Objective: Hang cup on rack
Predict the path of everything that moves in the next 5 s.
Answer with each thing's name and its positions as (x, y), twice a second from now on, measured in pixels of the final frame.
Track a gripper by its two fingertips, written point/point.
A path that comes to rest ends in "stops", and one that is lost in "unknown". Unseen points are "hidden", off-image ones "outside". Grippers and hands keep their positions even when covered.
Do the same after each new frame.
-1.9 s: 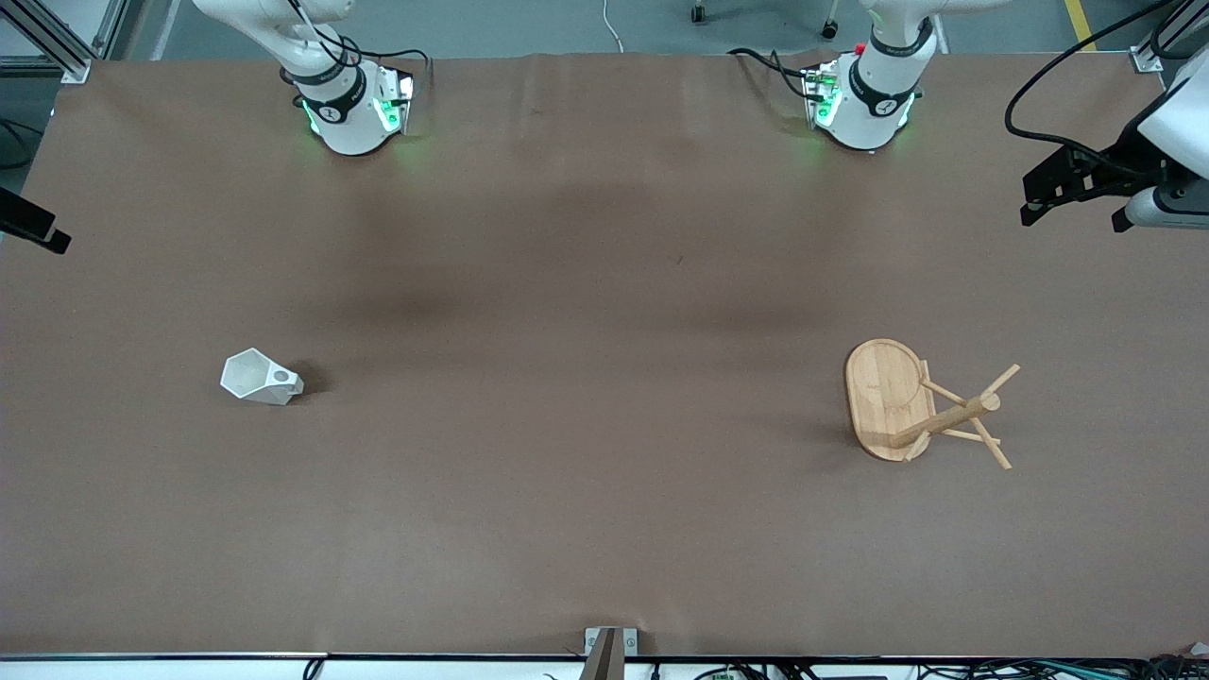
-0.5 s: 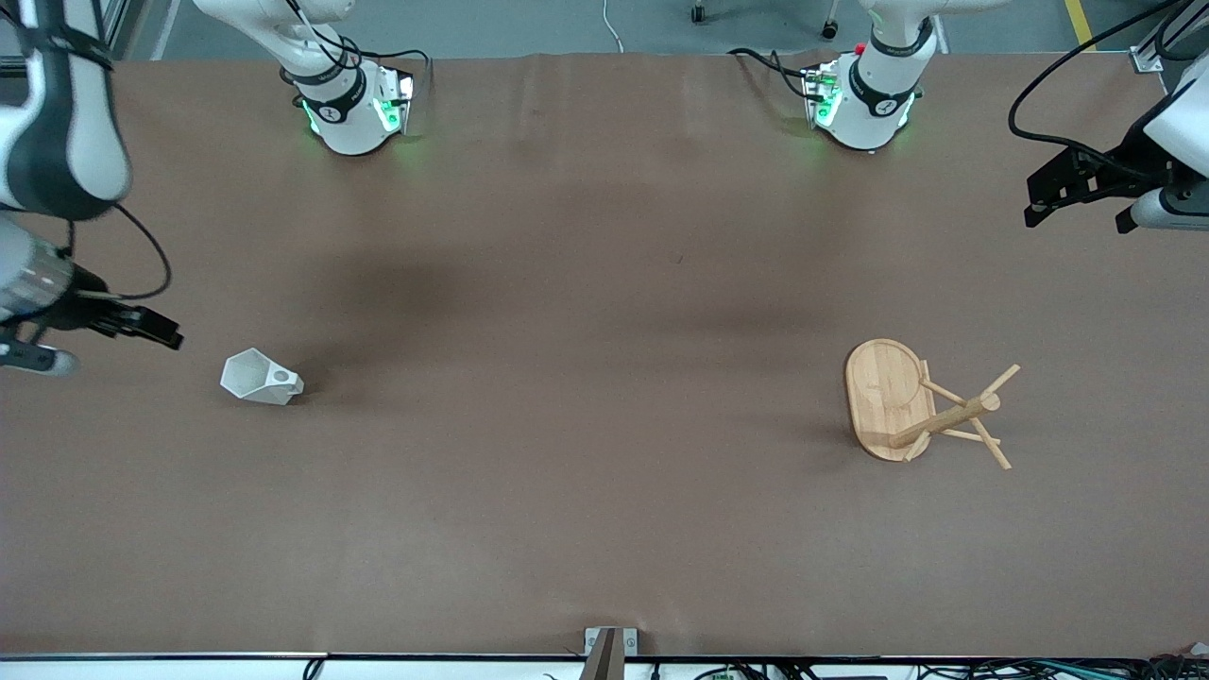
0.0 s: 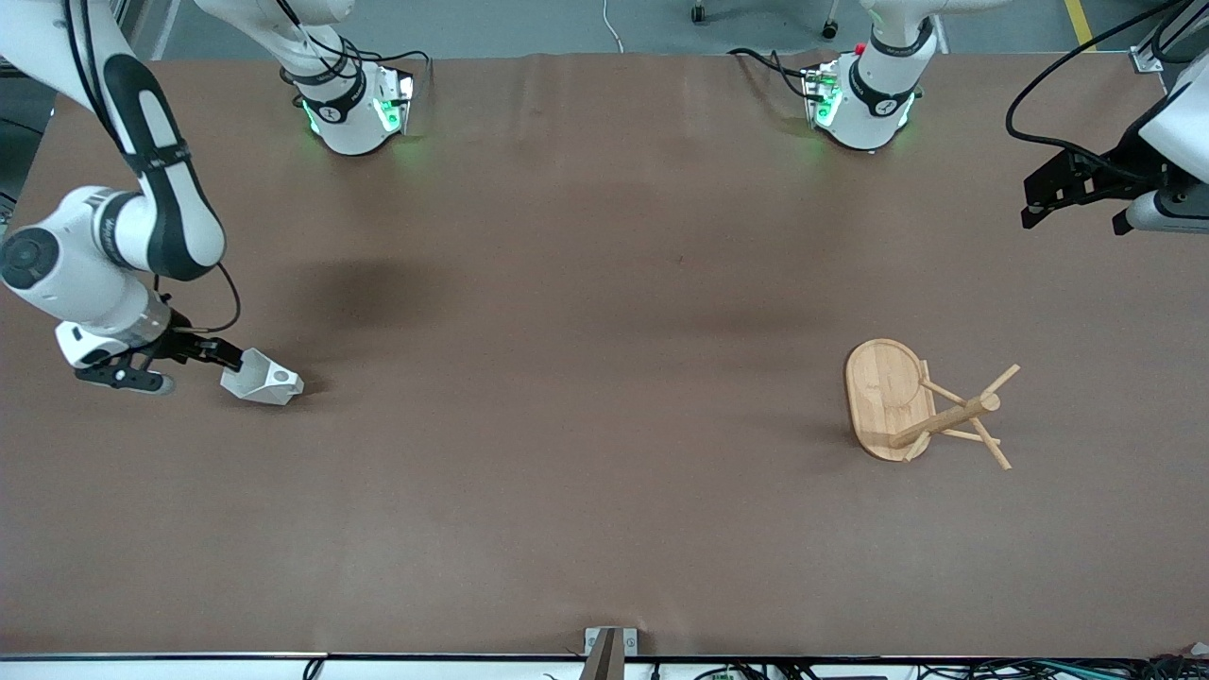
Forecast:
white faceted cup: (259, 378) (259, 378) (262, 380) (252, 363) (305, 339) (439, 286) (522, 243) (564, 222) (583, 213) stops
robot's left gripper: (1028, 222)/(1112, 228) (1026, 219)/(1110, 225) (1026, 219)/(1110, 225) (992, 223)/(1069, 234) (859, 216)/(928, 244) (682, 192)/(737, 246) (625, 199)/(666, 263) (596, 172)/(630, 238) (585, 173)/(618, 237) (583, 186)/(614, 242) (587, 190)/(613, 239)
robot's right gripper: (185, 359)/(234, 366) (209, 365)/(245, 370) (240, 374)/(244, 375) (238, 371)/(241, 371) (267, 344)/(270, 343) (431, 293)/(433, 291) (514, 249)/(515, 248) (564, 237)/(566, 235) (580, 224)/(581, 222) stops

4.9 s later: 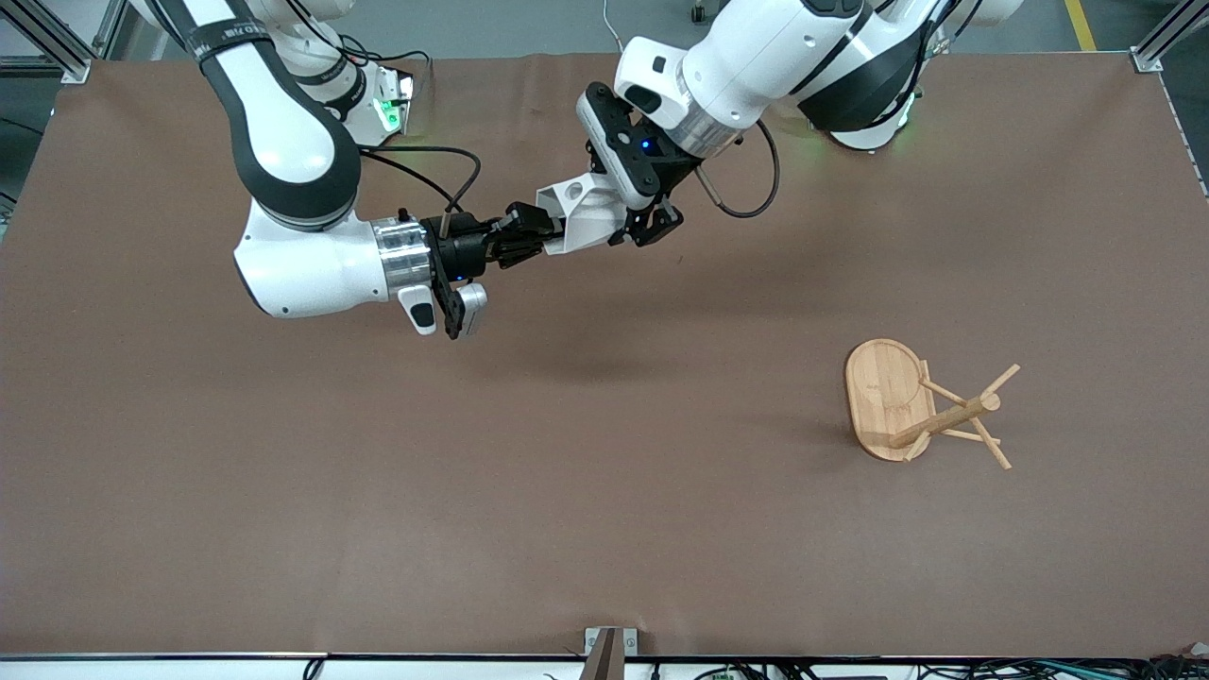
white faceted cup: (582, 213) (598, 226) (630, 268) (684, 332) (719, 366) (739, 375) (799, 374) (846, 371) (872, 376) (888, 380) (903, 385)
robot's left gripper: (587, 190)/(613, 239) (604, 199)/(630, 246) (634, 235)/(667, 278) (674, 292)/(717, 319) (701, 336)/(749, 347) (710, 344)/(757, 352) (783, 341)/(829, 352) (831, 340)/(875, 354) (853, 344)/(896, 360) (877, 348)/(919, 365) (885, 354)/(926, 370)
robot's right gripper: (579, 225)/(580, 223) (571, 231)/(583, 213) (489, 291)/(514, 265) (307, 338)/(345, 324) (125, 330)/(188, 324) (24, 254)/(99, 255) outside/(66, 229) stops

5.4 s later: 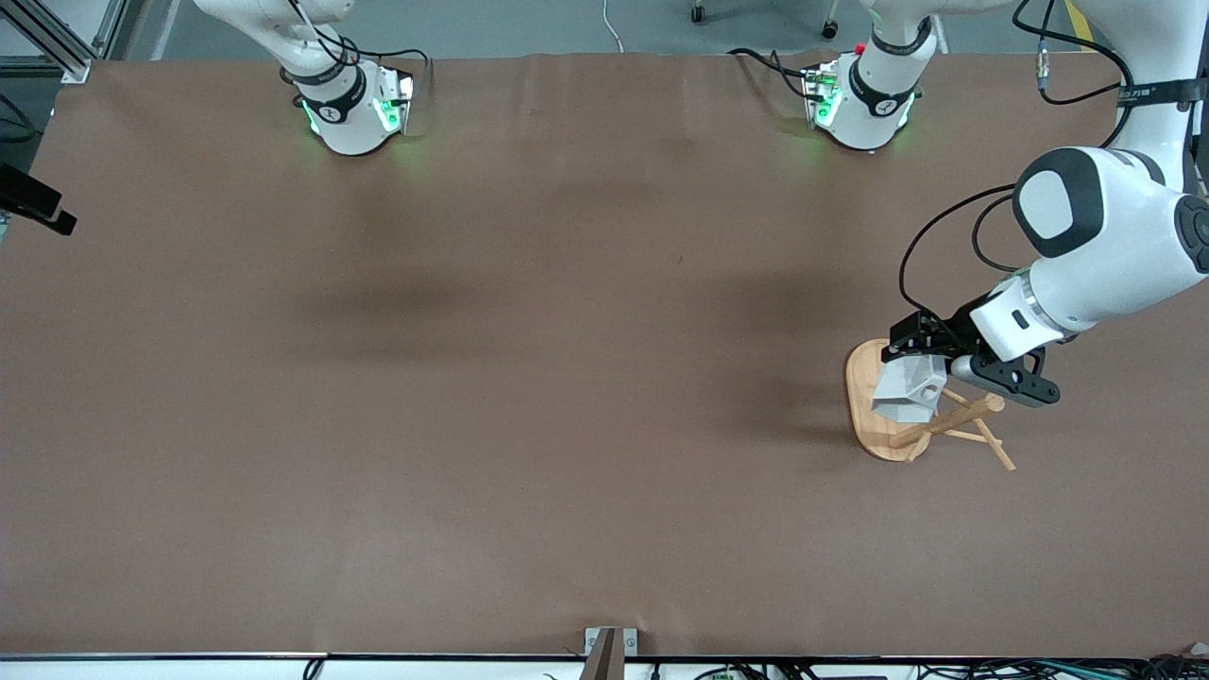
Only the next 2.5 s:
white faceted cup: (909, 389) (914, 391) (919, 400) (924, 409) stops
robot's left gripper: (887, 358)/(927, 374) (891, 361)/(931, 375) (889, 361)/(936, 377) (901, 324)/(954, 335) (982, 235)/(1054, 244) (992, 211)/(1073, 216)

